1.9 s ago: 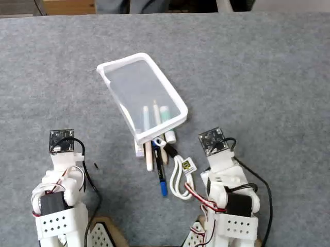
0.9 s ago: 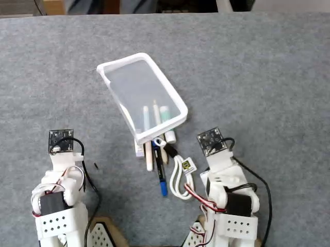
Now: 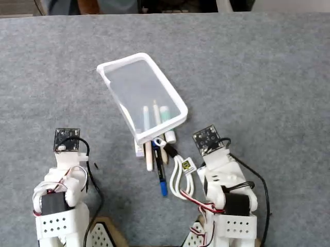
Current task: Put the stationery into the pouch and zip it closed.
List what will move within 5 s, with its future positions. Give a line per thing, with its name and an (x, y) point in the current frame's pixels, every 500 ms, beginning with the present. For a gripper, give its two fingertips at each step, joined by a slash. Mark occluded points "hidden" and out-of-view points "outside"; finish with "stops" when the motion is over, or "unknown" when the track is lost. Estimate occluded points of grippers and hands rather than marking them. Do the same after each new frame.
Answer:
translucent white zipper pouch: (142, 98) (142, 98) (142, 98) (142, 98) (142, 98) (142, 98) (142, 98) (142, 94) (141, 91) (141, 94) (142, 98)
left gripper: (82, 176)/(79, 178) (93, 167)/(88, 170) (99, 169)/(93, 171) (100, 169)/(93, 172) (100, 169)/(93, 172) (100, 169)/(93, 172) (100, 169)/(93, 172) (98, 157)/(83, 159) (97, 145)/(72, 147) (105, 139)/(74, 138) (116, 135)/(80, 131)
right gripper: (203, 166)/(207, 164) (203, 164)/(208, 161) (181, 158)/(188, 153) (168, 155)/(179, 146) (166, 154)/(178, 145) (166, 153)/(176, 146) (167, 152)/(173, 147) (162, 137)/(168, 132) (158, 122)/(163, 117) (154, 119)/(159, 114) (150, 119)/(155, 114)

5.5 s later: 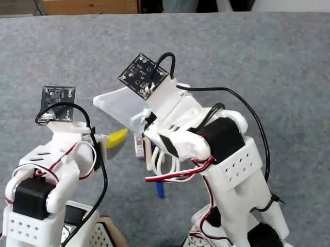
translucent white zipper pouch: (142, 103) (141, 102) (141, 102) (141, 102) (141, 102) (140, 101) (139, 101) (137, 100) (136, 101) (134, 108) (131, 117)
left gripper: (127, 131)/(86, 123) (133, 128)/(92, 120) (138, 125)/(98, 117) (140, 122)/(100, 115) (140, 119)/(98, 113) (135, 116)/(93, 111) (129, 117)/(93, 113) (107, 114)/(96, 114) (103, 115)/(98, 115) (101, 121)/(97, 121) (99, 129)/(95, 129)
right gripper: (146, 119)/(152, 114) (146, 119)/(151, 113) (145, 118)/(151, 112) (145, 117)/(151, 112) (145, 117)/(151, 112) (145, 117)/(151, 112) (145, 117)/(150, 112) (144, 118)/(150, 113) (144, 118)/(150, 113) (149, 116)/(154, 110) (154, 112)/(160, 107)

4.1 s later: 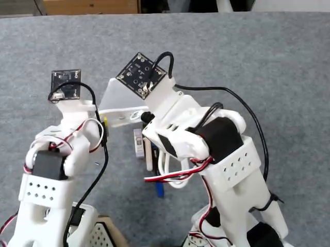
translucent white zipper pouch: (136, 101) (133, 110) (130, 119) (131, 119) (131, 120) (131, 123) (132, 130) (133, 134) (135, 134) stops
green and white glue stick: hidden hidden hidden hidden hidden (168, 125) hidden hidden hidden (175, 122) (175, 122)
left gripper: (102, 115)/(98, 115) (100, 123)/(96, 123) (98, 130)/(94, 131) (98, 131)/(94, 131) (98, 131)/(94, 131) (98, 131)/(93, 132) (97, 131)/(92, 131) (97, 133)/(92, 133) (99, 137)/(94, 136) (101, 142)/(96, 140) (101, 142)/(96, 140)
right gripper: (144, 118)/(150, 113) (150, 115)/(155, 110) (155, 112)/(161, 107) (164, 110)/(170, 105) (173, 109)/(179, 104) (174, 115)/(188, 101) (163, 134)/(198, 96) (156, 148)/(203, 96) (156, 158)/(200, 105) (156, 167)/(197, 114) (153, 169)/(183, 121)

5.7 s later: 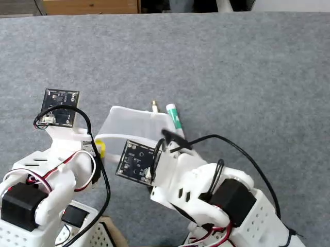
translucent white zipper pouch: (137, 135) (134, 140) (135, 142) (141, 146) (144, 149) (143, 150) (142, 150) (140, 149) (122, 136) (104, 123) (93, 133)
left gripper: (101, 142)/(96, 140) (97, 142)/(93, 140) (96, 142)/(91, 140) (107, 146)/(94, 140) (118, 146)/(99, 139) (116, 144)/(100, 138) (110, 143)/(99, 139) (104, 143)/(99, 140) (83, 139)/(78, 137) (63, 135)/(58, 134) (59, 141)/(54, 140)
right gripper: (148, 172)/(162, 131) (145, 168)/(150, 156) (145, 168)/(149, 162) (148, 169)/(152, 164) (152, 171)/(156, 165) (153, 173)/(156, 159) (151, 175)/(154, 149) (150, 177)/(151, 138) (158, 162)/(168, 126) (165, 148)/(186, 114) (170, 138)/(178, 129)

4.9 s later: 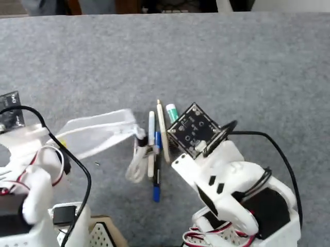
translucent white zipper pouch: (95, 132) (84, 137) (81, 127) stops
beige pen with gold tip: (163, 131) (163, 131) (163, 131) (163, 131) (163, 131) (164, 131) (167, 132) (169, 132) (170, 131) (166, 118) (159, 98)
left gripper: (61, 141)/(56, 139) (54, 143)/(49, 142) (54, 135)/(49, 134) stops
right gripper: (169, 140)/(177, 131) (174, 129)/(182, 125) (166, 114)/(176, 110) (158, 112)/(169, 108) (154, 109)/(165, 105) (157, 106)/(167, 103) (161, 105)/(170, 104) (162, 105)/(168, 104) (161, 103)/(167, 101) (158, 94)/(164, 92) (152, 82)/(158, 79)

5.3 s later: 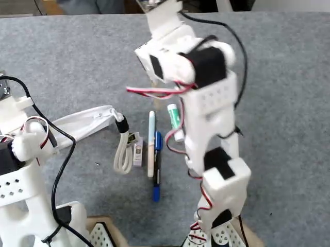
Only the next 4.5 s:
beige pen with gold tip: (154, 86) (124, 82) (95, 78) (73, 103) (68, 112) hidden hidden (68, 139) stops
right gripper: (149, 75)/(155, 72) (116, 70)/(123, 64) (83, 65)/(91, 56) (56, 92)/(62, 82) (48, 104)/(54, 93) (50, 107)/(61, 80) (99, 78)/(109, 55) (178, 29)/(183, 25) (181, 69)/(189, 66) (183, 94)/(192, 91)

